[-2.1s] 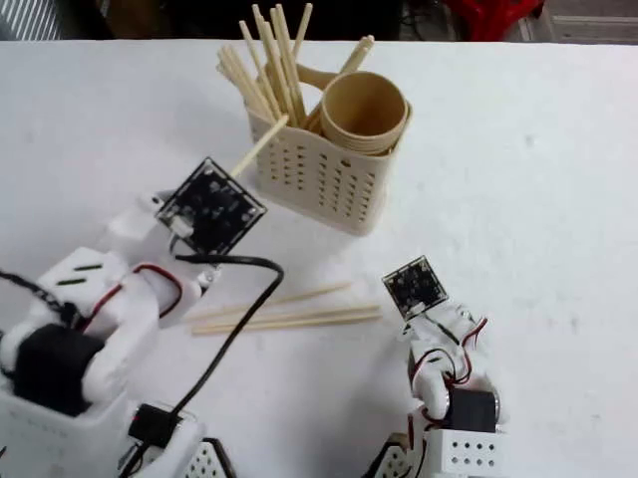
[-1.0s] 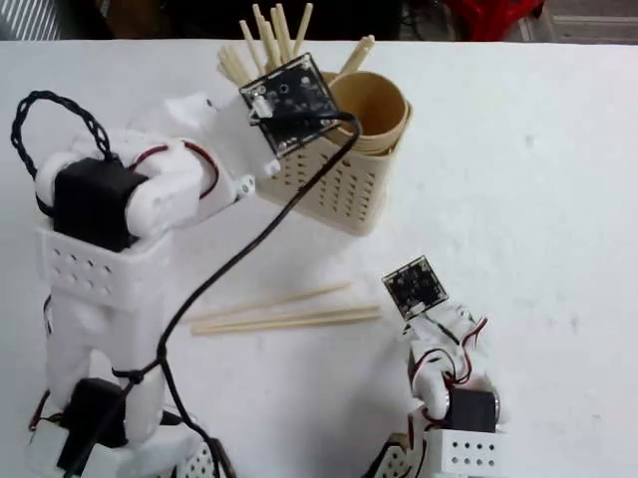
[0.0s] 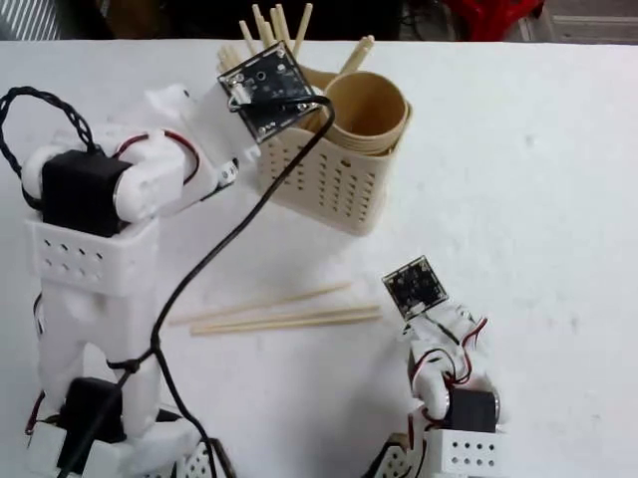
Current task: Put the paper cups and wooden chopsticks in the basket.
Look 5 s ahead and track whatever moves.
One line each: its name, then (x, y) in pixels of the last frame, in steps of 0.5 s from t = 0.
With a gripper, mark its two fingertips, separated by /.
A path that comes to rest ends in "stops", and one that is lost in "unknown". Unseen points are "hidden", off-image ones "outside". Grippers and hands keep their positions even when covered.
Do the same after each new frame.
wooden chopstick: hidden (222, 200) (222, 200) (222, 200) (222, 200) (222, 200) (215, 208) (198, 226) (191, 229) (189, 227) (194, 216)
left gripper: (215, 155)/(225, 165) (195, 164)/(224, 170) (187, 188)/(220, 192) (198, 206)/(227, 211) (207, 210)/(232, 216) (212, 208)/(227, 212) (207, 220)/(216, 223) (187, 239)/(196, 242) (175, 250)/(184, 255) (171, 250)/(180, 255) (181, 233)/(190, 237)
right gripper: (413, 331)/(422, 327) (413, 331)/(422, 327) (413, 331)/(422, 327) (413, 331)/(422, 327) (413, 331)/(422, 327) (413, 331)/(422, 327) (413, 331)/(422, 327) (414, 330)/(423, 327) (421, 329)/(430, 326) stops

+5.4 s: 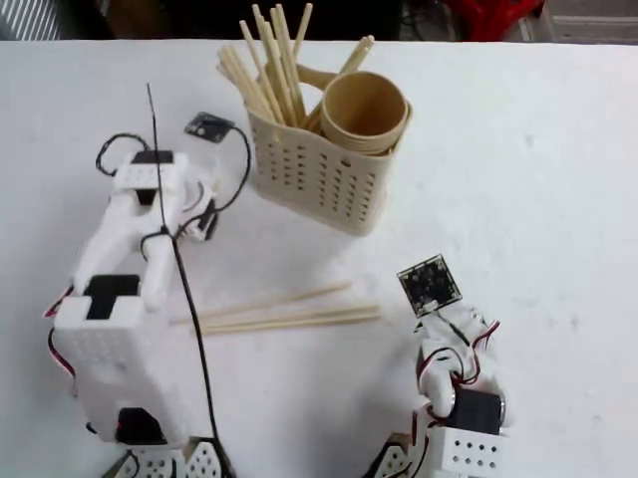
wooden chopstick: (197, 207) (204, 157) (210, 108) (248, 68) (277, 59) (282, 67) (288, 75) (293, 80) stops
left gripper: (189, 219)/(198, 222) (194, 176)/(203, 178) (198, 132)/(207, 135) (242, 65)/(253, 68) (275, 26)/(286, 29) (275, 22)/(300, 28) (265, 55)/(298, 64) (253, 124)/(283, 135) (242, 216)/(269, 229) (246, 261)/(268, 277) (261, 275)/(277, 295)

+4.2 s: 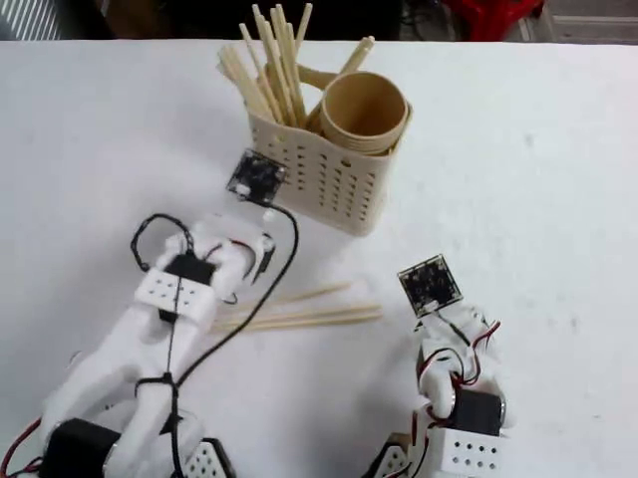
wooden chopstick: (260, 304) (260, 304) (260, 304) (260, 304) (260, 302) (261, 298) (261, 293) (259, 268) (252, 212) (246, 155) (241, 91)
wooden chopstick: (285, 318) (285, 318) (285, 318) (285, 318) (286, 319) (287, 324) (288, 328) stops
wooden chopstick: (286, 325) (286, 325) (286, 325) (286, 325) (286, 326) (287, 331) (288, 335) stops
left gripper: (237, 253)/(263, 267) (252, 267)/(272, 284) (261, 277)/(277, 297) (264, 286)/(278, 305) (270, 291)/(281, 310) (271, 288)/(279, 302) (272, 284)/(278, 294) (266, 263)/(272, 270) (251, 217)/(258, 223) (236, 170)/(244, 176) (228, 109)/(237, 113)

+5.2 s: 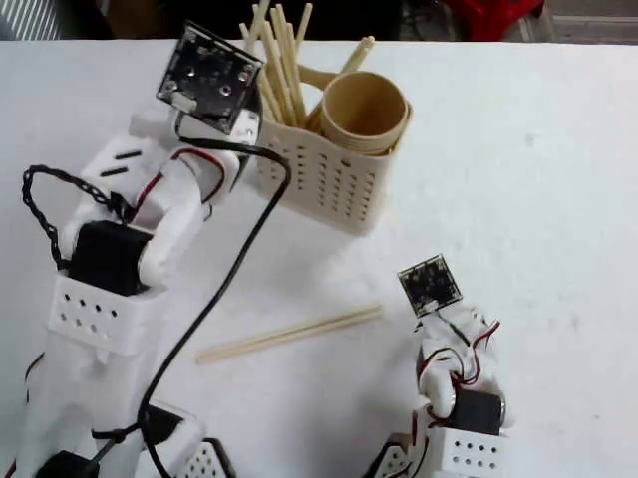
wooden chopstick: (239, 66) (223, 41) hidden hidden (320, 78) stops
left gripper: (228, 81)/(238, 85) (224, 8)/(235, 11) (268, 6)/(279, 9) (291, 9)/(309, 14) (272, 13)/(306, 23) (240, 139)/(268, 156) (255, 205)/(278, 225) (275, 268)/(291, 289) (270, 267)/(286, 289) (278, 277)/(293, 299) (286, 291)/(299, 313)

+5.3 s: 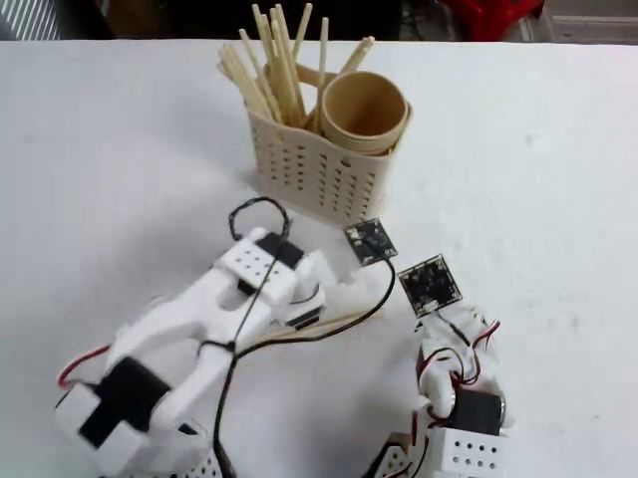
wooden chopstick: (321, 79) (321, 79) (321, 79) (321, 79) (321, 79) (326, 72) (330, 76) (334, 80) stops
wooden chopstick: (288, 331) (288, 328) (273, 302) (259, 272) (264, 276) (264, 276) (262, 274) (259, 273) hidden (234, 75) hidden
left gripper: (289, 303)/(300, 326) (297, 321)/(302, 330) (280, 295)/(286, 303) (266, 264)/(273, 272) (267, 262)/(284, 282) (273, 258)/(288, 275) (273, 259)/(284, 272) (272, 261)/(279, 269) (242, 244)/(249, 251) (232, 62)/(243, 65) (257, 2)/(269, 5)

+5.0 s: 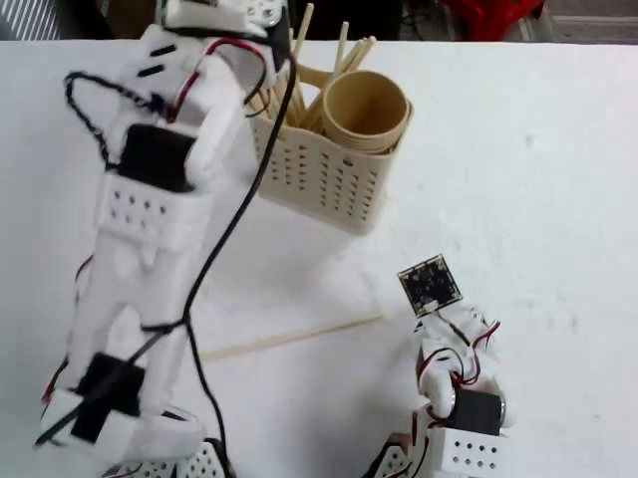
left gripper: (257, 2)/(269, 5) (280, 2)/(291, 5) (292, 8)/(304, 12) (287, 9)/(309, 15) (279, 8)/(313, 18) (259, 63)/(294, 74) (284, 198)/(305, 221) (291, 290)/(304, 315) (299, 306)/(311, 329) (297, 314)/(307, 336) (291, 324)/(300, 346)

